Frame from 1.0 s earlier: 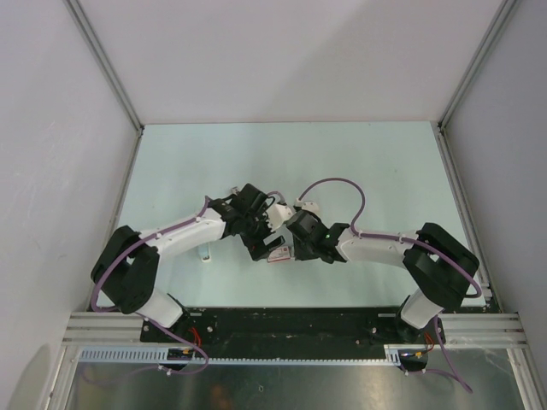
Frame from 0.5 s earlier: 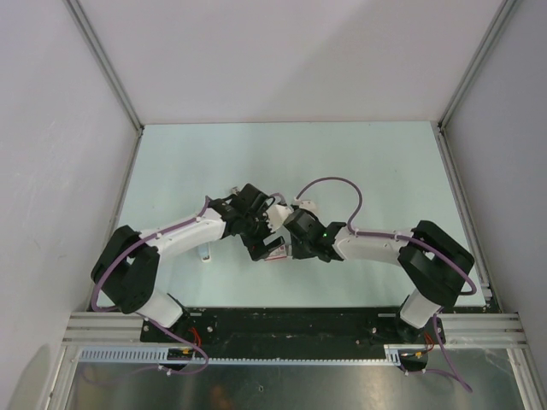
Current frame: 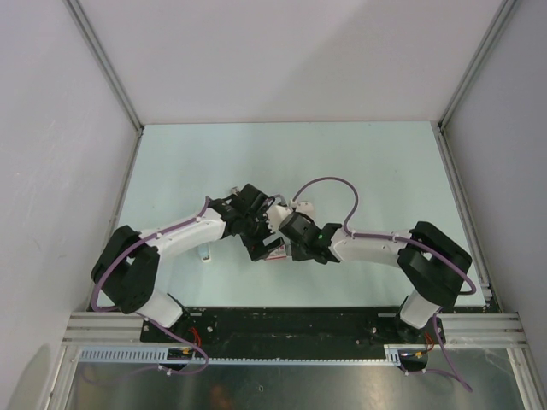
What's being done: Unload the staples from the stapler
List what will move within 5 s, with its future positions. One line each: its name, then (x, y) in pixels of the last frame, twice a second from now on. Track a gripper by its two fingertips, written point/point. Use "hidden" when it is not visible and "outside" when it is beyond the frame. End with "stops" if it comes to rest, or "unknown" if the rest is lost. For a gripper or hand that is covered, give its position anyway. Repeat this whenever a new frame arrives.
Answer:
robot's left gripper: (257, 232)/(267, 256) (256, 232)/(266, 256) (255, 231)/(265, 255) (251, 231)/(262, 254) (242, 214)/(257, 233) (241, 213)/(256, 231) (241, 213)/(256, 231) (241, 212)/(256, 230) (241, 212)/(256, 230) (241, 212)/(256, 230) (240, 216)/(254, 234)
robot's right gripper: (295, 253)/(299, 253) (294, 252)/(298, 251) (289, 249)/(291, 249) (287, 249)/(287, 249) (286, 243)/(286, 243) (291, 249)/(291, 249) (293, 251)/(293, 251) (293, 251)/(293, 251) (292, 248)/(292, 248) stops

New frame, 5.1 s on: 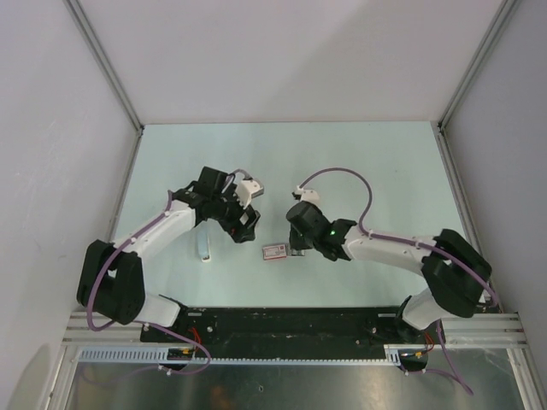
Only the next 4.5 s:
inner tray of staples: (293, 250) (293, 250) (293, 250) (293, 250) (293, 250) (290, 250) (283, 251) (278, 252) hidden hidden
robot's left gripper: (240, 219)/(254, 237) (246, 237)/(257, 258) (247, 234)/(258, 256) (249, 231)/(260, 252) (250, 230)/(261, 250) (251, 229)/(262, 249) (251, 229)/(262, 249) (251, 229)/(262, 249) (251, 229)/(263, 249) (253, 204)/(268, 228)
robot's right gripper: (291, 239)/(291, 239) (318, 251)/(320, 251) (311, 250)/(313, 251) (307, 249)/(308, 250) (306, 249)/(307, 249) (302, 249)/(303, 249) (297, 249)/(297, 249) (289, 249)/(289, 249) (288, 250)/(289, 250) (302, 234)/(324, 239)

